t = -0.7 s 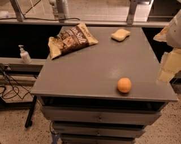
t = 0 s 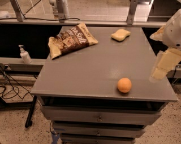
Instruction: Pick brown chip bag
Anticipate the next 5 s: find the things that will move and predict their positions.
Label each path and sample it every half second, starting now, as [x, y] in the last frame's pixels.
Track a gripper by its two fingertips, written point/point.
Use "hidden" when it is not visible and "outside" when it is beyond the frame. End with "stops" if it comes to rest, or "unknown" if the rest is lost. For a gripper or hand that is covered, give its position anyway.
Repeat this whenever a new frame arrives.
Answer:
brown chip bag: [72, 41] [72, 41] [72, 41] [72, 41] [72, 41] [72, 41] [72, 41] [72, 40] [71, 39] [71, 38] [70, 35]
robot gripper: [153, 80]/[151, 37] [129, 69]/[132, 31] [104, 58]/[113, 25] [102, 58]/[111, 25] [91, 60]/[100, 26] [79, 58]/[87, 26] [72, 56]/[80, 27] [69, 53]/[77, 29] [70, 47]/[76, 32] [71, 41]/[74, 32] [72, 35]/[73, 30]

